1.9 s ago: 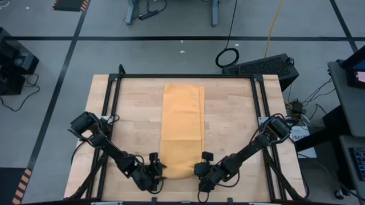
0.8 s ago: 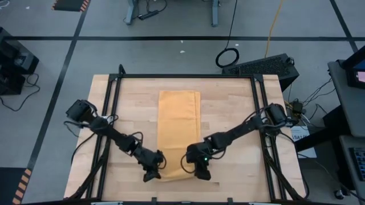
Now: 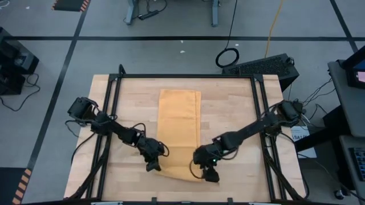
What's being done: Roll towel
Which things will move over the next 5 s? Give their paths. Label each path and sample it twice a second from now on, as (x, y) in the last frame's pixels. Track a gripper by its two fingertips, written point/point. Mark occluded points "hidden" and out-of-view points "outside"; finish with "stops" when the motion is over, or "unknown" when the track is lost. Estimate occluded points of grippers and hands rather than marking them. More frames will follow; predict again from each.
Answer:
orange towel: (179, 134) (179, 134) (179, 133) (178, 132) (177, 131) (177, 130) stops
robot's left gripper: (159, 170)/(160, 171) (158, 169)/(158, 169) (159, 168)/(159, 168) (159, 168)/(159, 168) (158, 167)/(158, 170) (153, 163)/(152, 171) (157, 161)/(154, 173) (158, 158)/(157, 170) (158, 165)/(158, 165) (156, 159)/(156, 160) (155, 157)/(156, 160)
robot's right gripper: (203, 179)/(201, 170) (196, 186)/(195, 172) (192, 183)/(191, 167) (191, 177)/(191, 169) (189, 172)/(189, 171) (187, 167)/(187, 167) (187, 165)/(187, 165) (187, 164)/(187, 163) (188, 165)/(189, 163) (192, 173)/(191, 163) (186, 172)/(188, 159)

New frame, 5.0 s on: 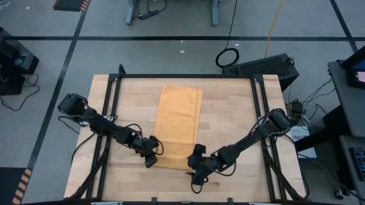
robot's left gripper: (155, 157)/(156, 160) (155, 156)/(156, 159) (155, 151)/(155, 155) (154, 156)/(150, 166) (157, 153)/(152, 167) (156, 153)/(156, 160) (153, 165)/(153, 166) (153, 162)/(153, 162) (154, 159)/(154, 159) (154, 157)/(155, 158) (156, 156)/(156, 156)
robot's right gripper: (186, 172)/(188, 159) (186, 170)/(188, 157) (186, 168)/(187, 156) (186, 169)/(188, 156) (187, 167)/(188, 158) (187, 165)/(188, 159) (188, 168)/(188, 168) (187, 165)/(187, 165) (187, 161)/(187, 160) (194, 166)/(194, 160) (189, 171)/(190, 160)

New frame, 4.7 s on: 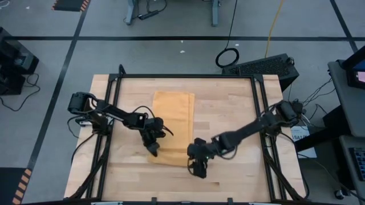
robot's left gripper: (155, 156)/(156, 156) (156, 156)/(156, 156) (156, 155)/(157, 156) (156, 155)/(157, 156) (155, 155)/(156, 157) (159, 150)/(155, 161) (163, 147)/(160, 162) (163, 144)/(160, 159) (161, 150)/(160, 156) (159, 158)/(159, 159) (154, 157)/(154, 158)
robot's right gripper: (189, 167)/(189, 160) (188, 170)/(189, 158) (184, 163)/(186, 151) (183, 163)/(184, 152) (184, 162)/(184, 155) (183, 158)/(183, 157) (183, 154)/(183, 153) (183, 149)/(183, 148) (182, 150)/(183, 149) (188, 154)/(188, 143) (183, 164)/(184, 151)

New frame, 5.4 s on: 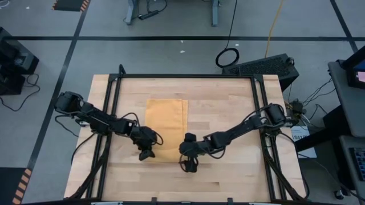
robot's left gripper: (154, 156)/(154, 157) (156, 153)/(156, 155) (155, 153)/(155, 155) (156, 151)/(155, 155) (153, 146)/(149, 158) (153, 145)/(151, 159) (157, 141)/(156, 156) (157, 144)/(157, 152) (156, 153)/(156, 155) (155, 152)/(155, 153) (151, 153)/(151, 154)
robot's right gripper: (179, 162)/(179, 150) (177, 158)/(178, 146) (177, 157)/(178, 145) (177, 155)/(178, 149) (177, 152)/(178, 151) (178, 150)/(178, 149) (179, 148)/(179, 148) (179, 149)/(179, 149) (182, 148)/(183, 144) (184, 150)/(184, 139) (174, 157)/(174, 146)

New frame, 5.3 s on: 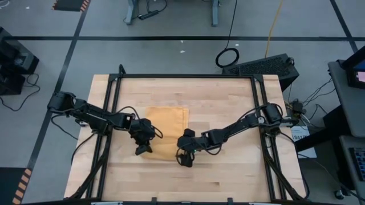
robot's left gripper: (151, 151)/(151, 152) (152, 151)/(151, 152) (152, 149)/(152, 151) (151, 141)/(149, 150) (153, 145)/(150, 156) (157, 142)/(154, 157) (156, 146)/(155, 152) stops
robot's right gripper: (175, 156)/(177, 144) (176, 159)/(178, 147) (177, 157)/(179, 149) (178, 153)/(178, 152) (178, 151)/(178, 151) (178, 150)/(178, 150) (179, 153)/(179, 151) (184, 150)/(185, 140) (176, 159)/(179, 146) (173, 157)/(178, 146) (174, 153)/(176, 148)

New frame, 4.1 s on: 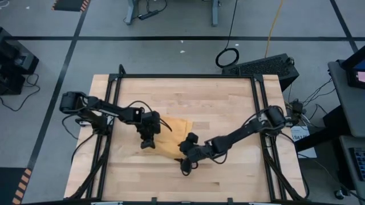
orange towel: (167, 137) (166, 137) (165, 137) (165, 137) (166, 138) (167, 139) (168, 141) (168, 143) (164, 141) (160, 142) (160, 141)
robot's left gripper: (154, 147)/(154, 148) (154, 148)/(154, 149) (153, 147)/(153, 149) (151, 137)/(149, 143) (152, 143)/(148, 152) (157, 145)/(153, 159) (156, 152)/(155, 156) (156, 151)/(155, 152) (154, 148)/(154, 149) (149, 149)/(149, 150) (151, 143)/(151, 145)
robot's right gripper: (175, 158)/(178, 146) (173, 157)/(177, 146) (175, 152)/(176, 150) (175, 152)/(175, 151) (174, 151)/(175, 150) (175, 151)/(175, 151) (177, 153)/(179, 150) (182, 158)/(183, 145) (174, 159)/(177, 145) (169, 157)/(172, 143) (170, 152)/(172, 144)

